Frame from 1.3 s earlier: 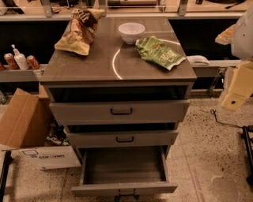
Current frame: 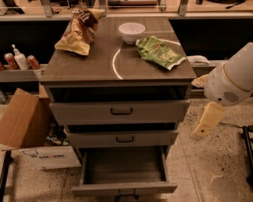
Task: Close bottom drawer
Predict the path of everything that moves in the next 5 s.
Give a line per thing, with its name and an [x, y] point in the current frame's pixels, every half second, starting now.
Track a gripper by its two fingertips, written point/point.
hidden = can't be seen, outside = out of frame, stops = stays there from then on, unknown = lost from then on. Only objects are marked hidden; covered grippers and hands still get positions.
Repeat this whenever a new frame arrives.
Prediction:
robot gripper with yellow fingers: [195, 139]/[194, 129] [181, 158]/[180, 149] [171, 181]/[170, 171] [165, 198]/[164, 188] [162, 200]/[162, 191] [160, 200]/[160, 195] [157, 200]/[157, 198] [154, 200]/[154, 200] [151, 200]/[150, 200] [147, 200]/[146, 200] [144, 200]/[143, 200]

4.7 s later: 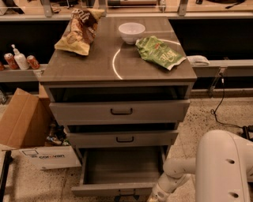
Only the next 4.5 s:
grey drawer with black handle: [125, 172] [125, 172] [125, 172] [124, 167] [124, 167] [124, 165] [124, 160] [124, 155] [124, 151] [124, 150]
robot gripper with yellow fingers: [145, 200]/[145, 200] [143, 200]/[142, 200] [141, 200]/[140, 200] [144, 200]/[141, 195] [145, 197]/[142, 193] [147, 191]/[142, 187] [147, 184]/[143, 180] [148, 178]/[143, 174] [149, 170]/[144, 167] [149, 166]/[144, 163]

